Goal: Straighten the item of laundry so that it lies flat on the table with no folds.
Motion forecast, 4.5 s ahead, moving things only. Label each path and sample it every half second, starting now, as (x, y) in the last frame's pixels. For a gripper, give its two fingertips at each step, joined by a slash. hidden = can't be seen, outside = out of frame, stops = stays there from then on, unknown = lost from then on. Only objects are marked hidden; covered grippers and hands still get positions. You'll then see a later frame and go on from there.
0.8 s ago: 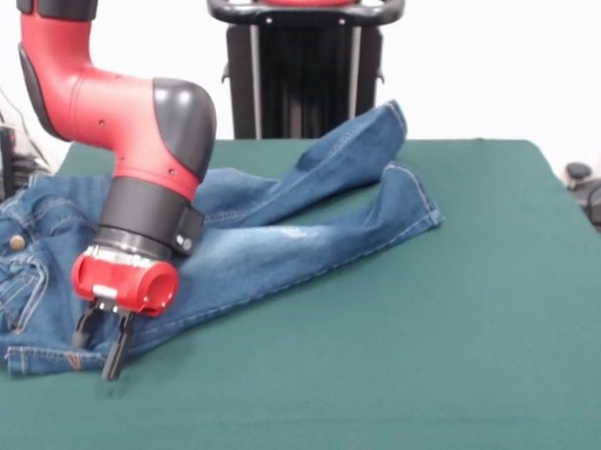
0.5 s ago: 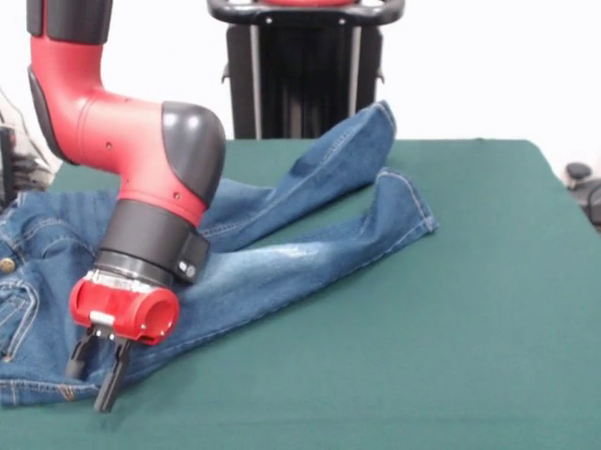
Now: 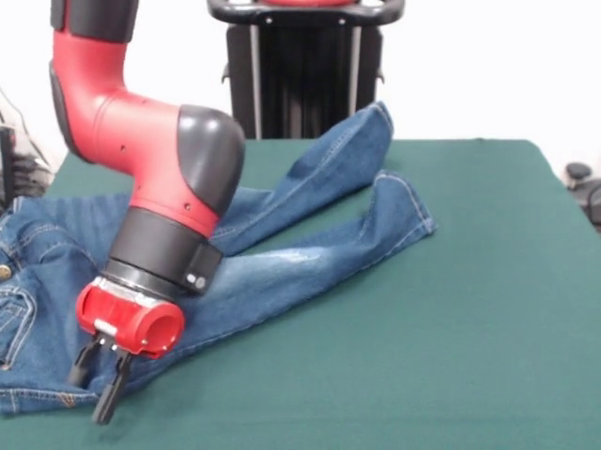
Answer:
gripper: (95, 420)/(72, 404) (171, 348)/(148, 327) (118, 265)/(97, 244) (123, 248)/(101, 227) (198, 234)/(174, 215) (245, 200)/(223, 181) (277, 188)/(256, 170) (360, 176)/(336, 159) (350, 148)/(328, 131) (302, 126)/(285, 109)

